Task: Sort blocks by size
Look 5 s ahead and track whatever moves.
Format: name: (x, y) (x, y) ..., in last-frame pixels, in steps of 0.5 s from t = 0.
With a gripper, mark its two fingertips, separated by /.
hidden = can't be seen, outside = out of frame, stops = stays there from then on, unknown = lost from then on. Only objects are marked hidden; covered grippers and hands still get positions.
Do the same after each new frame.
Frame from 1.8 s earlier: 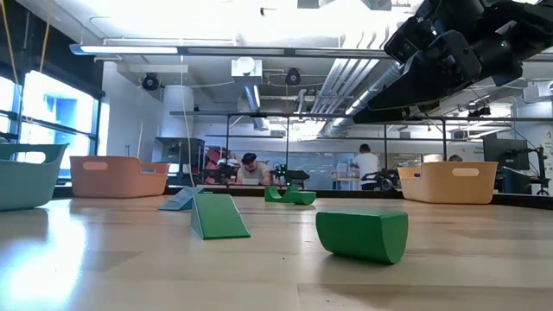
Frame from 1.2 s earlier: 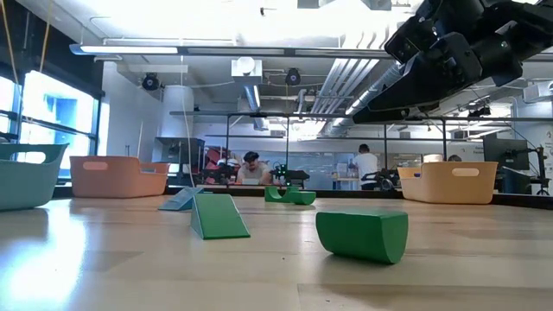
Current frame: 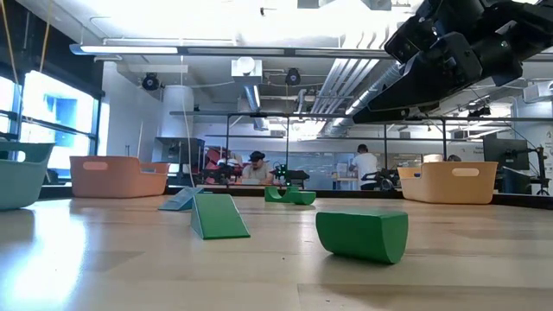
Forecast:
robot's left gripper: outside (10, 55)/(3, 51) outside outside outside outside outside (175, 90)/(183, 91) (230, 106)/(242, 111) (240, 140)/(253, 142) (257, 141)/(267, 141)
robot's right gripper: (369, 108)/(354, 120) (369, 108)/(354, 119) (366, 103)/(352, 116) (364, 98)/(350, 113) (362, 95)/(349, 111) (362, 96)/(349, 111) (358, 117)/(353, 126) (352, 125)/(352, 130) (330, 142)/(327, 144) (318, 179)/(319, 178) (309, 208)/(309, 206)

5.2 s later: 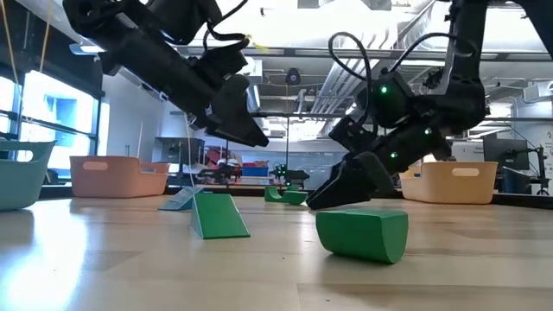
small green half-cylinder block: (295, 198) (296, 198) (292, 198) (302, 173) (321, 121) (333, 81) (336, 73) (293, 84) hidden hidden hidden
robot's left gripper: (257, 144)/(266, 143) (265, 162)/(277, 163) (284, 146)/(296, 143) (281, 115)/(286, 129) (310, 88)/(313, 106) (343, 81)/(343, 104) (350, 82)/(351, 92) (314, 85)/(318, 88) (164, 143)/(168, 144) (132, 163)/(136, 165) (118, 171)/(126, 177)
robot's right gripper: (310, 209)/(307, 206) (313, 194)/(317, 191) (286, 205)/(291, 203) (285, 182)/(286, 185) (330, 123)/(321, 132) (341, 82)/(328, 94) (340, 81)/(327, 94) (357, 160)/(343, 179) (356, 188)/(350, 195) (353, 183)/(345, 190) (352, 182)/(344, 189)

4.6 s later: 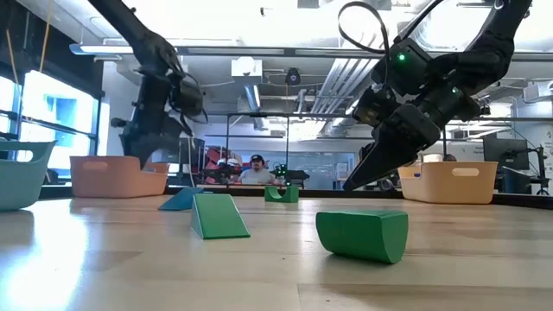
robot's left gripper: (130, 169)/(133, 171) (116, 165)/(124, 173) (152, 124)/(165, 127) (221, 93)/(235, 88) (238, 99)/(254, 96) (254, 75)/(270, 69) (259, 81)/(274, 75) (255, 91)/(268, 91) (257, 102)/(268, 103) (262, 76)/(273, 76) (272, 76)/(283, 73)
robot's right gripper: (352, 182)/(344, 189) (351, 181)/(342, 187) (343, 172)/(336, 180) (344, 153)/(346, 152) (383, 144)/(398, 146) (400, 187)/(416, 180) (399, 171)/(415, 166) (351, 129)/(360, 123) (339, 105)/(348, 105) (342, 97)/(353, 101) (339, 109)/(346, 116)

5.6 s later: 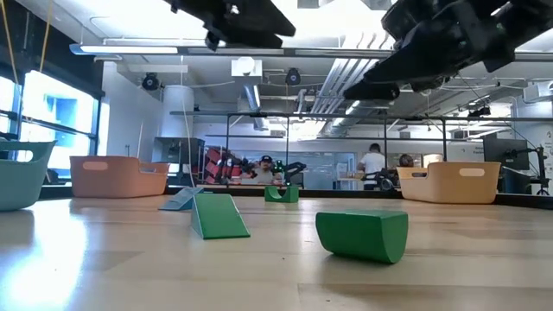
green wedge block: (218, 218) (218, 218) (245, 215) (291, 210) (315, 208) (319, 194) (371, 121) hidden hidden hidden hidden
robot's left gripper: (283, 42)/(294, 32) (183, 97)/(176, 73) (219, 227)/(220, 227) (310, 172)/(310, 172) (306, 106)/(306, 106) (300, 105)/(300, 105) (251, 53)/(251, 53) (255, 68)/(255, 68) (262, 64)/(262, 64) (263, 55)/(263, 55) (263, 55)/(263, 55)
robot's right gripper: (363, 82)/(345, 98) (285, 113)/(268, 120) (301, 129)/(290, 137) (367, 170)/(349, 175) (339, 218)/(312, 205) (322, 224)/(306, 223) (358, 136)/(364, 135) (425, 143)/(435, 140) (428, 180)/(437, 176) (428, 186)/(443, 179) (380, 129)/(394, 133)

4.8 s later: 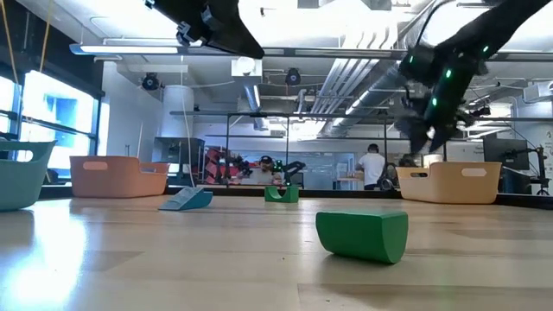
green arch block: (282, 194) (282, 194) (282, 194) (282, 194) (282, 194) (283, 194) (287, 194) (297, 194) (288, 161) (228, 86) hidden
robot's left gripper: (263, 55)/(263, 55) (262, 58)/(262, 58) (275, 86)/(277, 85) (281, 154)/(298, 149) (288, 178)/(304, 176) (287, 179)/(298, 179) (290, 190)/(301, 191) (302, 196)/(309, 197) (302, 172)/(303, 172) (254, 63)/(254, 63) (49, 68)/(50, 68)
robot's right gripper: (414, 159)/(430, 155) (355, 89)/(358, 103) (364, 118)/(358, 126) (363, 121)/(358, 129) (365, 126)/(361, 134) (365, 126)/(361, 134) (366, 129)/(362, 137) (367, 133)/(363, 140) stops

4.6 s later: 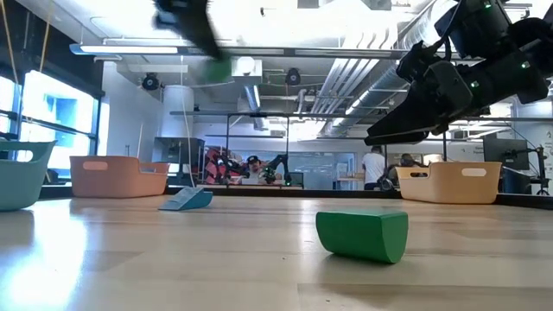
blue half-cylinder block: (200, 199) (200, 199) (200, 199) (200, 199) (200, 199) (200, 199) (200, 199) (199, 199) (198, 199) (182, 185) (161, 168)
robot's left gripper: (223, 61)/(224, 61) outside outside outside (151, 42)/(166, 29) (189, 135)/(210, 135) (199, 187)/(226, 189) (192, 196)/(216, 199) (195, 204)/(208, 207) (191, 174)/(199, 176) (163, 131)/(171, 134)
robot's right gripper: (368, 135)/(365, 143) (368, 134)/(365, 143) (368, 134)/(365, 143) (367, 135)/(365, 143) (367, 134)/(365, 143) (368, 140)/(367, 147) (368, 142)/(368, 148) (370, 147)/(371, 153) (371, 150)/(373, 156) stops

